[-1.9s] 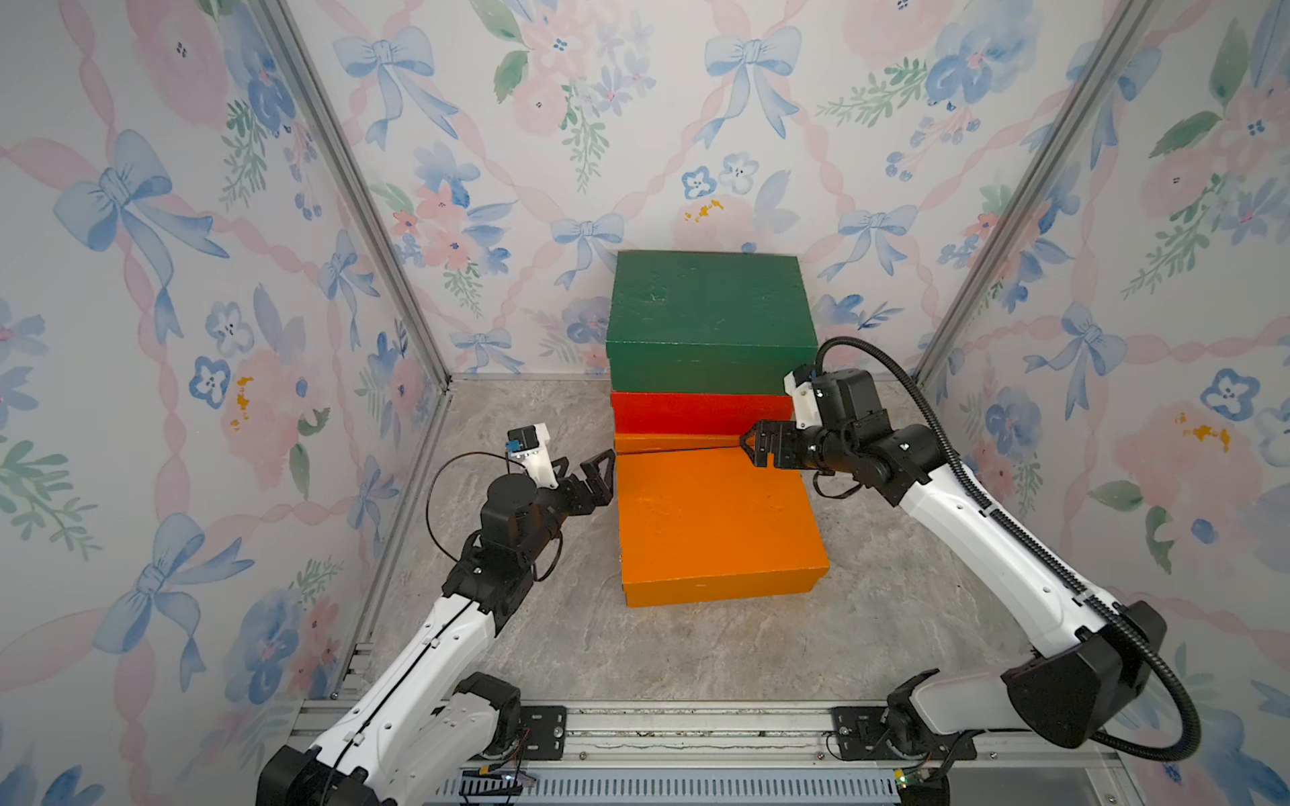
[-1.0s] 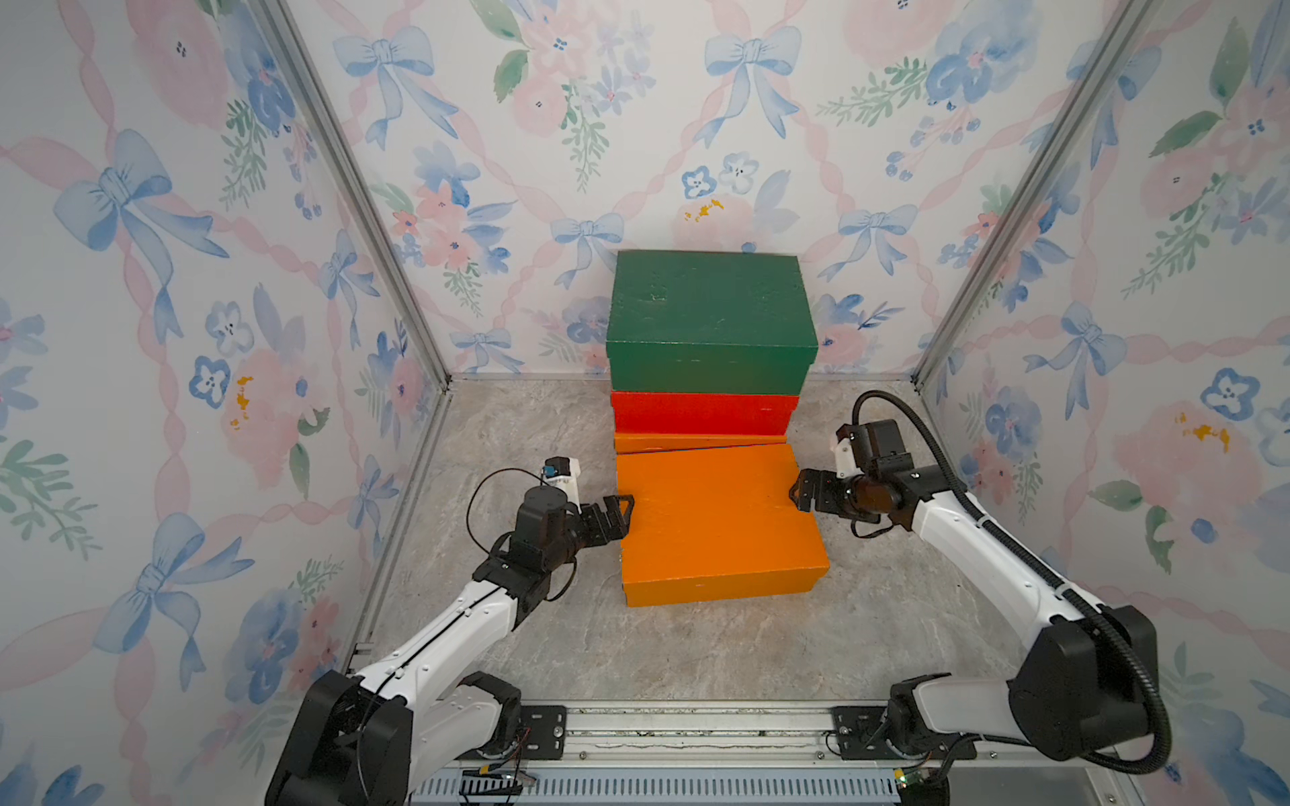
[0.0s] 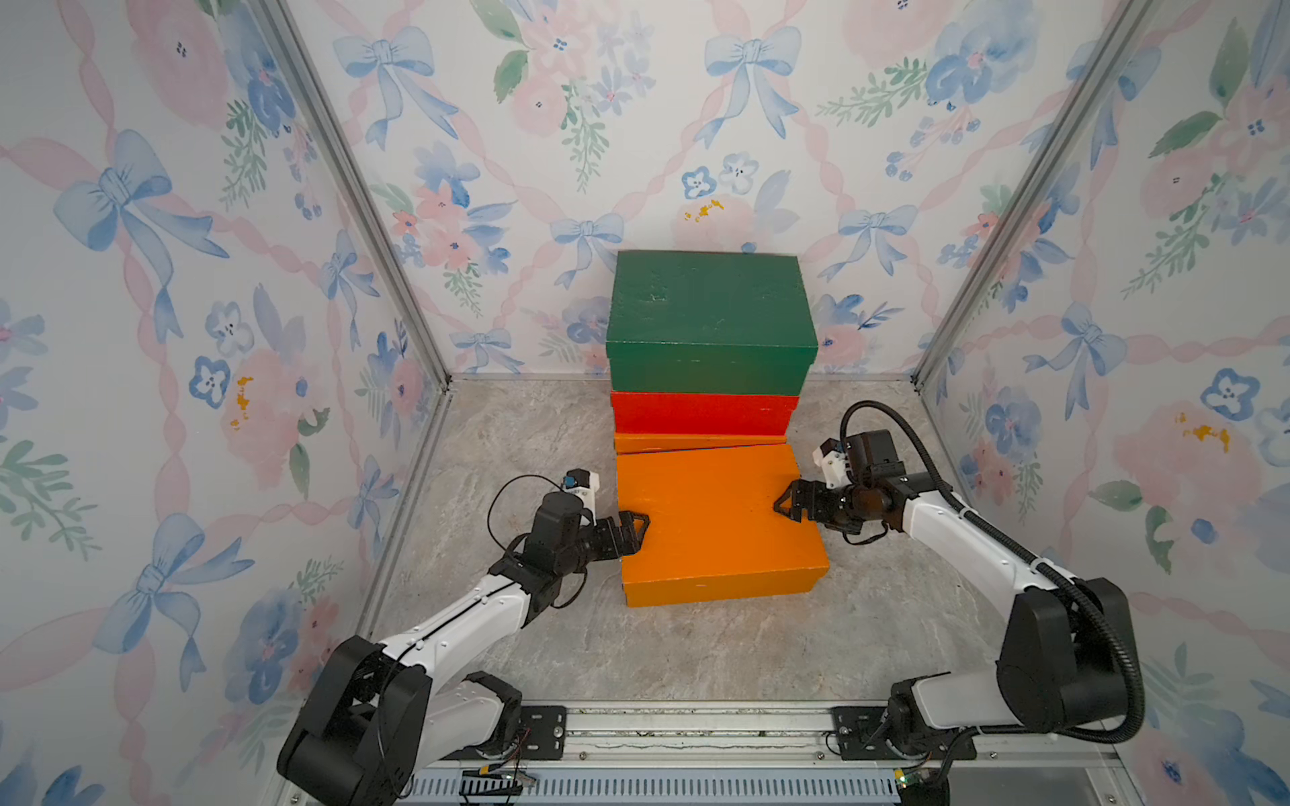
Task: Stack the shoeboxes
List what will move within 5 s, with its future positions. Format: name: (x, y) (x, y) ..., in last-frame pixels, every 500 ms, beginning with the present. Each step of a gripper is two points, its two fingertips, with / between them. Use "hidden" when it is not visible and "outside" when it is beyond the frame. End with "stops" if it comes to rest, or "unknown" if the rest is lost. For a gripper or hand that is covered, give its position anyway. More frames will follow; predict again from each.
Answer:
orange shoebox: (718, 524) (718, 524) (713, 526) (711, 526) (709, 524) (708, 517) (706, 510) (707, 499) (712, 478) (717, 458) (720, 437)
robot's left gripper: (607, 526)/(647, 519) (613, 528)/(652, 522) (619, 532)/(657, 527) (620, 531)/(656, 527) (617, 532)/(652, 527) (610, 528)/(645, 523) (609, 513)/(645, 509) (610, 505)/(647, 502) (611, 479)/(649, 476) (610, 459)/(650, 457) (610, 441)/(651, 441)
robot's right gripper: (777, 506)/(817, 517) (772, 509)/(808, 518) (764, 514)/(799, 522) (761, 516)/(796, 524) (757, 519)/(793, 524) (751, 526)/(787, 530) (754, 522)/(791, 525) (762, 512)/(799, 514) (771, 489)/(809, 490) (778, 477)/(816, 476) (786, 451)/(825, 450)

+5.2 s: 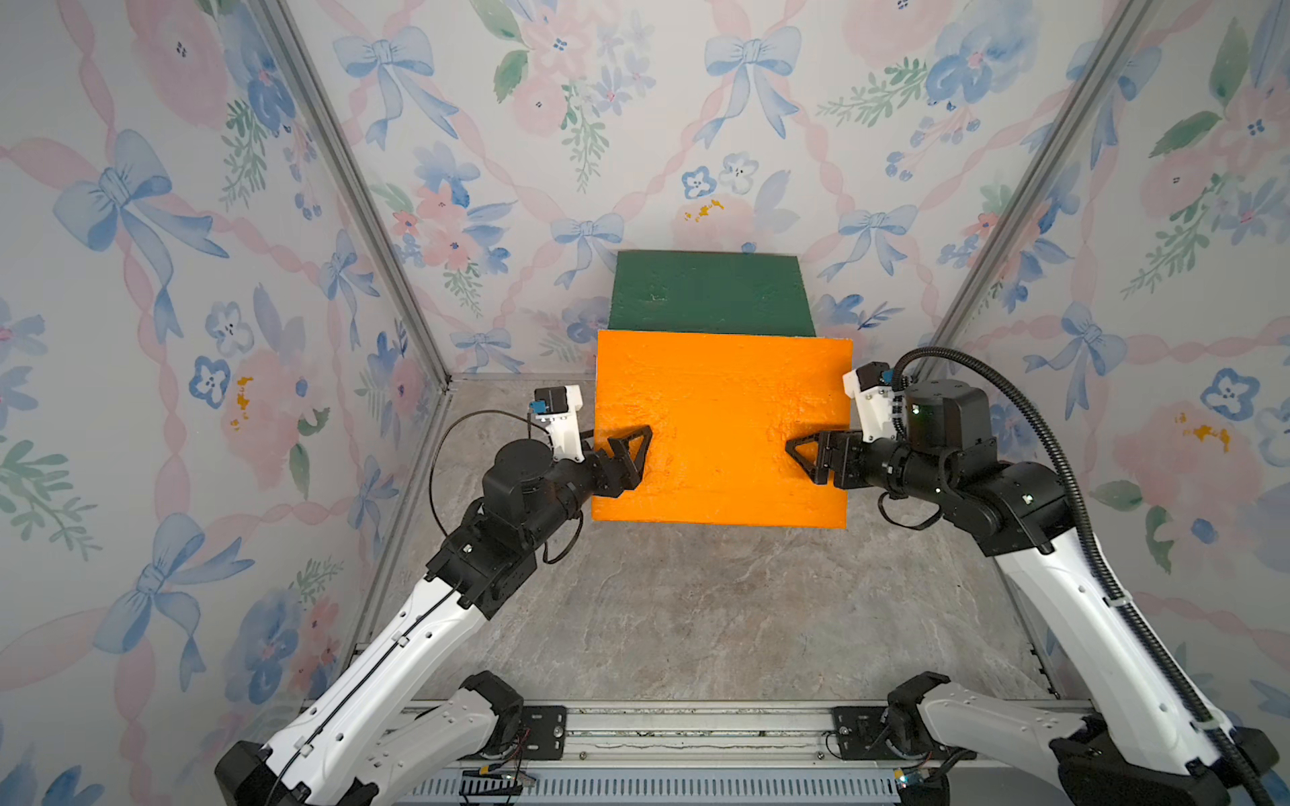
orange shoebox: (722, 429) (728, 407) (730, 385) (734, 355) (740, 332) (744, 315) (743, 289) (738, 265) (738, 246) (739, 242) (735, 232)
robot's left gripper: (610, 432)/(651, 432) (612, 410)/(655, 410) (611, 394)/(654, 394) (613, 364)/(658, 364) (619, 346)/(665, 345) (626, 334)/(674, 333) (621, 304)/(670, 301) (619, 280)/(667, 275) (618, 258)/(666, 252) (625, 255)/(671, 248) (622, 244)/(667, 236)
robot's right gripper: (787, 446)/(827, 444) (797, 424)/(837, 423) (802, 400)/(842, 400) (809, 371)/(850, 372) (816, 345)/(856, 349) (821, 320)/(859, 328) (823, 294)/(857, 303) (816, 276)/(850, 287) (817, 255)/(849, 268) (818, 246)/(847, 261) (816, 234)/(844, 250)

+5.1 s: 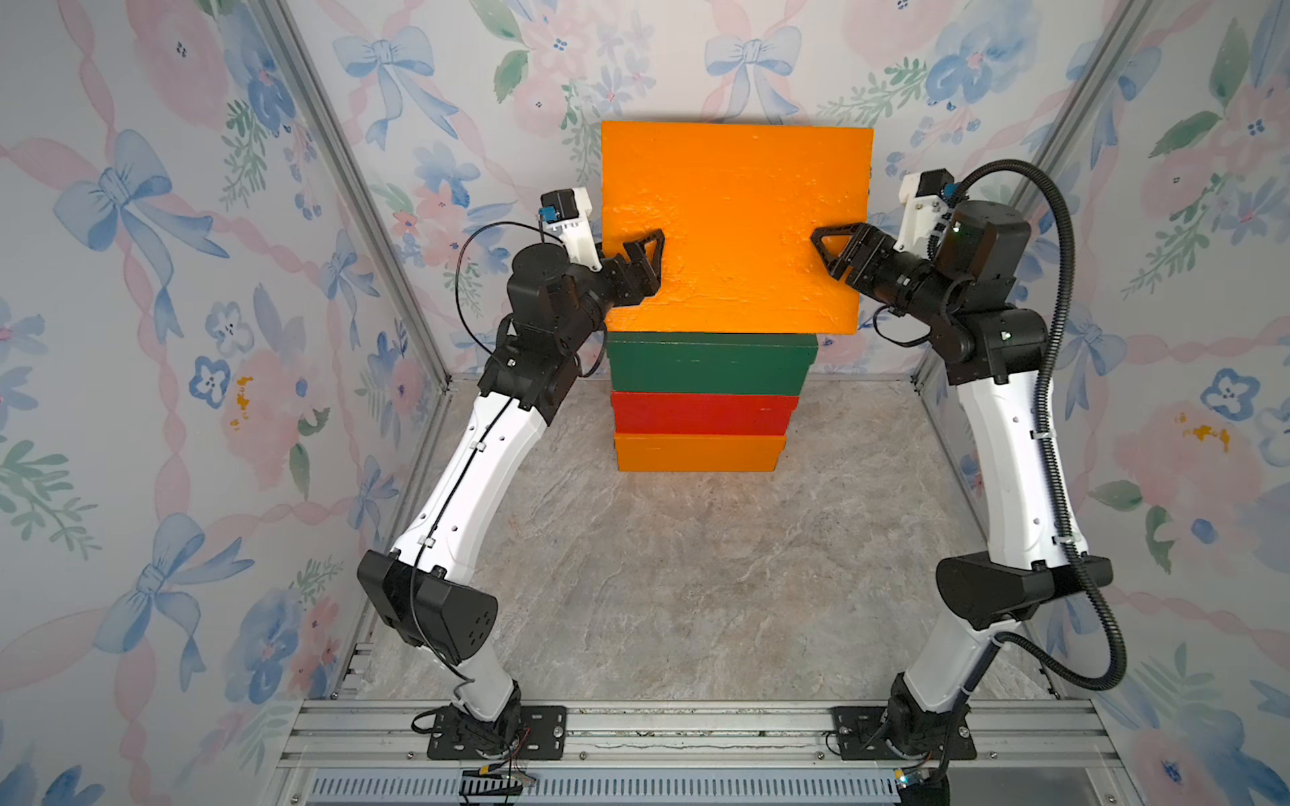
orange shoebox: (734, 230) (731, 232) (727, 231) (724, 230) (724, 230) (725, 232) (724, 239) (718, 257) stops
robot's left gripper: (621, 244)/(665, 236) (621, 246)/(663, 237) (617, 247)/(658, 238) (616, 245)/(655, 236) (614, 245)/(652, 236) (615, 245)/(652, 236) (611, 245)/(648, 237) (591, 244)/(629, 235) (590, 246)/(627, 237) (600, 262)/(636, 252) (602, 262)/(637, 252)
robot's right gripper: (813, 234)/(841, 250) (810, 236)/(836, 254) (810, 233)/(833, 251) (811, 230)/(832, 250) (814, 229)/(833, 249) (814, 229)/(831, 250) (814, 230)/(830, 253) (811, 235)/(827, 261) (811, 249)/(828, 276) (821, 249)/(837, 275) (812, 261)/(828, 286)

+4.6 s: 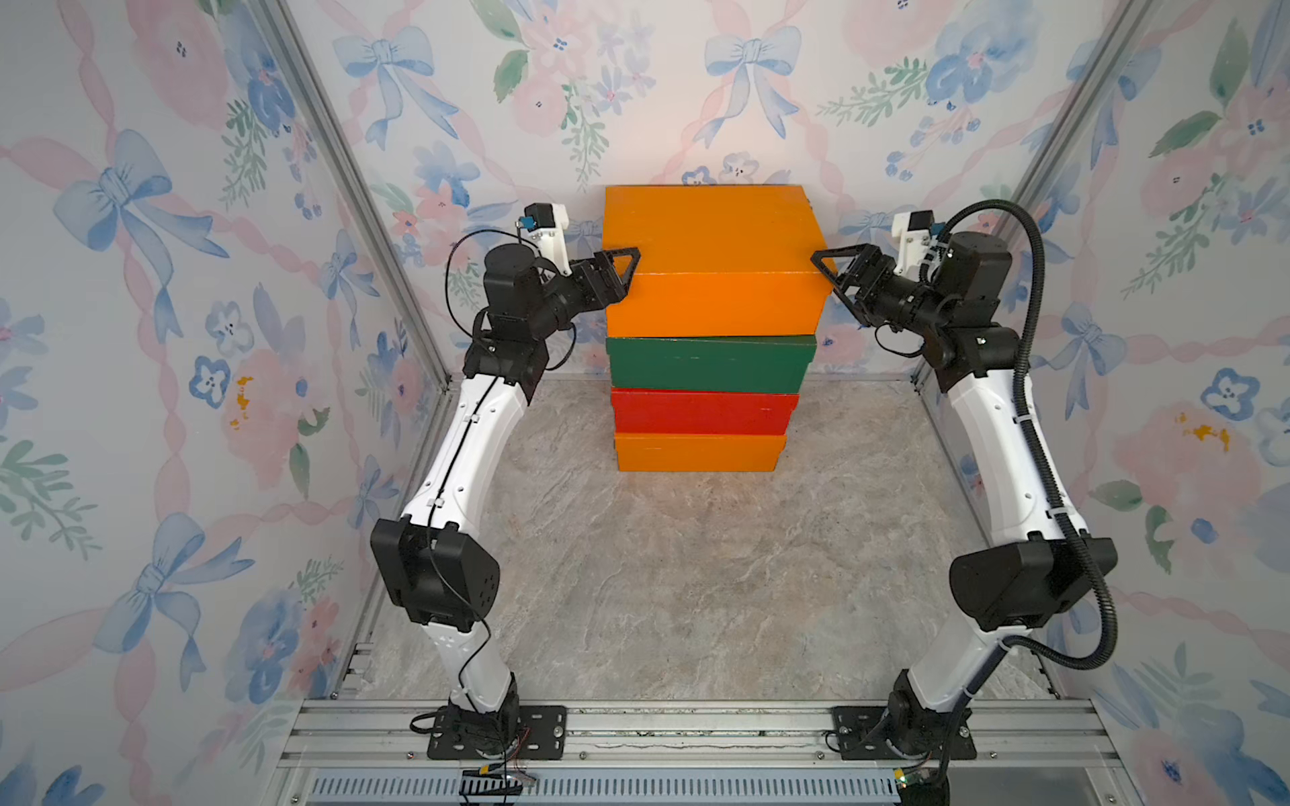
robot's left gripper: (601, 262)/(636, 252) (602, 262)/(637, 252) (601, 261)/(635, 251) (600, 262)/(637, 251) (579, 259)/(618, 247) (554, 272)/(595, 259) (534, 304)/(581, 295) (532, 369)/(578, 360) (523, 419)/(569, 408) (530, 452)/(579, 443) (527, 471)/(579, 465)
robot's right gripper: (816, 256)/(832, 281) (811, 261)/(828, 285) (809, 269)/(826, 292) (808, 271)/(826, 294) (826, 272)/(845, 299) (852, 271)/(871, 298) (861, 295)/(880, 322) (865, 330)/(886, 356) (855, 371)/(884, 394) (843, 417)/(878, 436) (840, 444)/(878, 462)

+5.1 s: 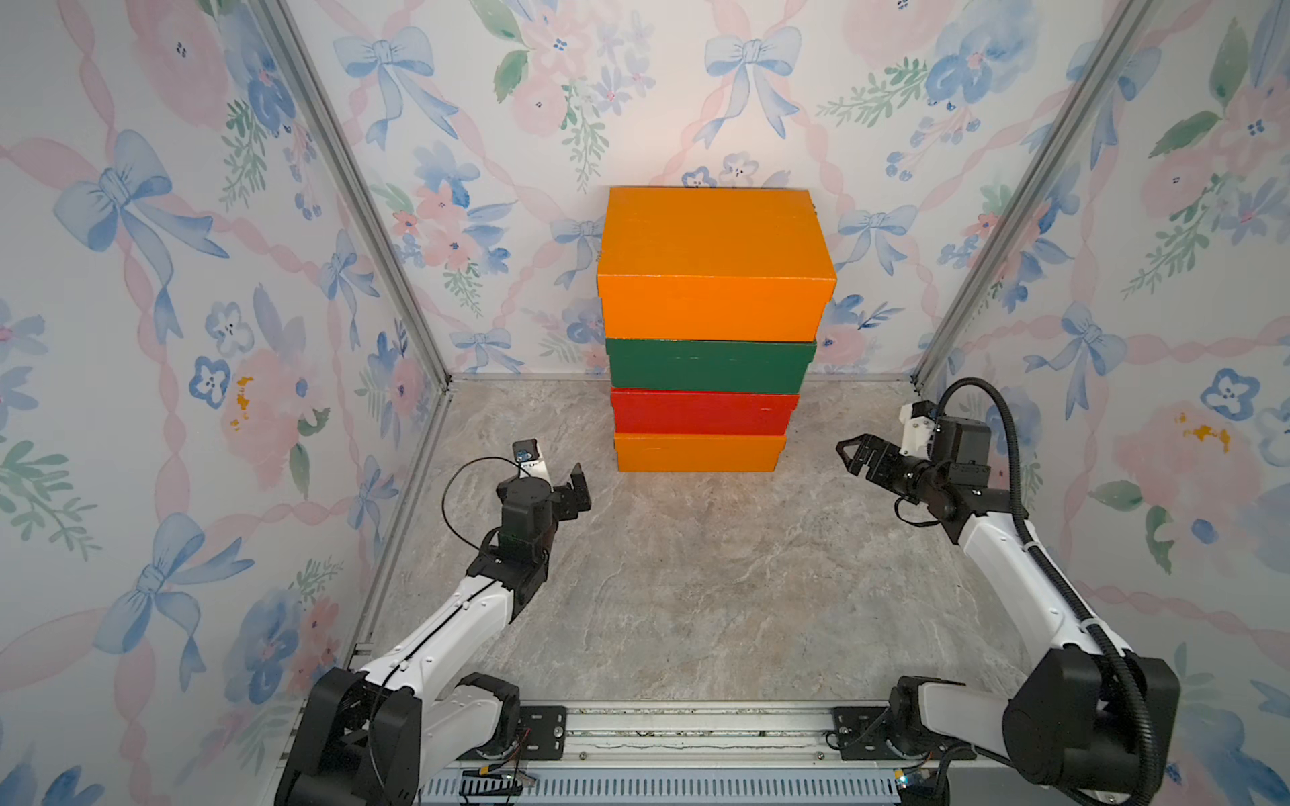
robot's left gripper: (526, 473)/(578, 467) (518, 489)/(572, 483) (510, 503)/(564, 495) (511, 514)/(563, 510) (500, 535)/(553, 530) (493, 538)/(547, 530) (485, 536)/(538, 525) (491, 528)/(544, 518) (503, 510)/(556, 503) (507, 498)/(559, 492) (506, 494)/(559, 488)
robot's right gripper: (840, 446)/(878, 464) (839, 467)/(882, 483) (830, 497)/(877, 504) (833, 510)/(884, 513) (836, 522)/(888, 525) (843, 522)/(896, 527) (846, 505)/(899, 512) (847, 496)/(899, 504) (843, 496)/(896, 503) (844, 484)/(897, 491) (840, 486)/(894, 491)

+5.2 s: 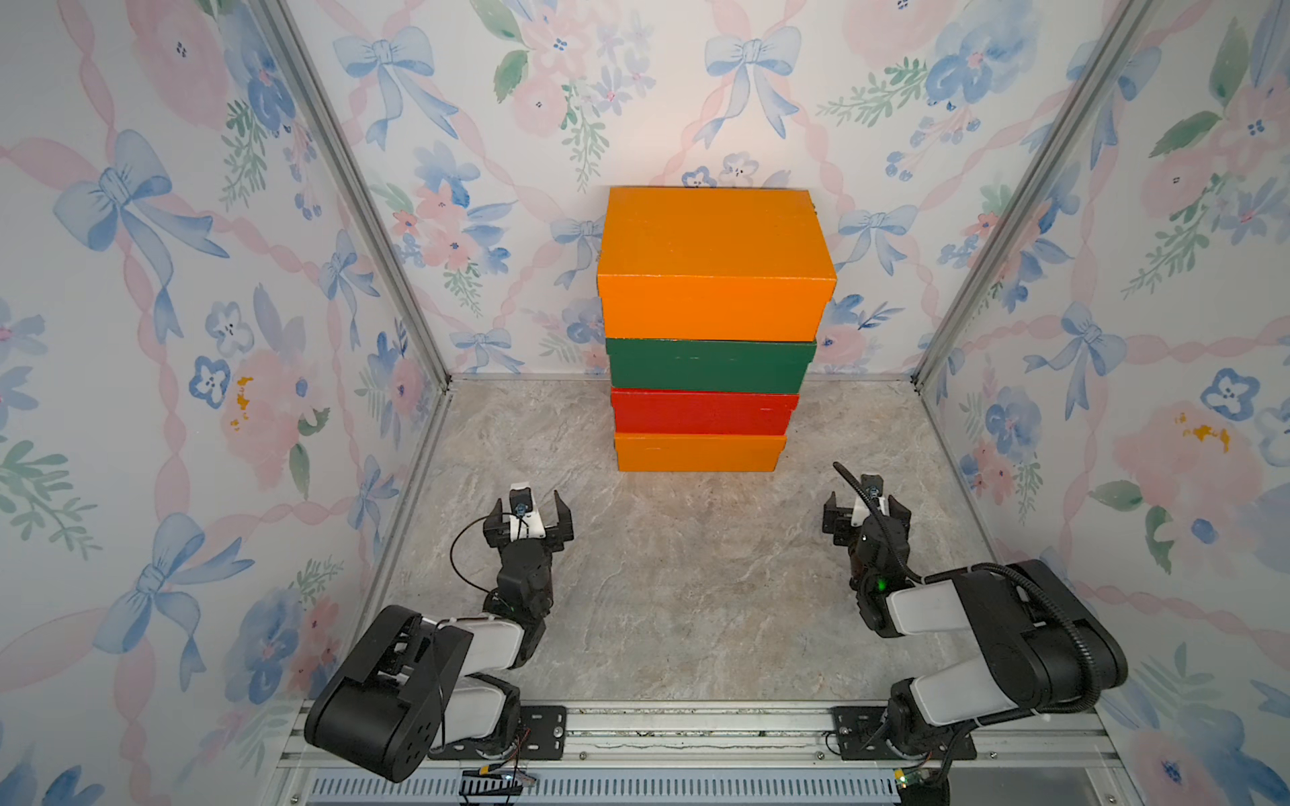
robot's left gripper: (502, 500)/(556, 493) (488, 503)/(542, 493) (478, 508)/(533, 495) (478, 508)/(532, 495) (478, 509)/(533, 495) (488, 513)/(542, 505) (494, 511)/(547, 506) (499, 492)/(552, 489) stops

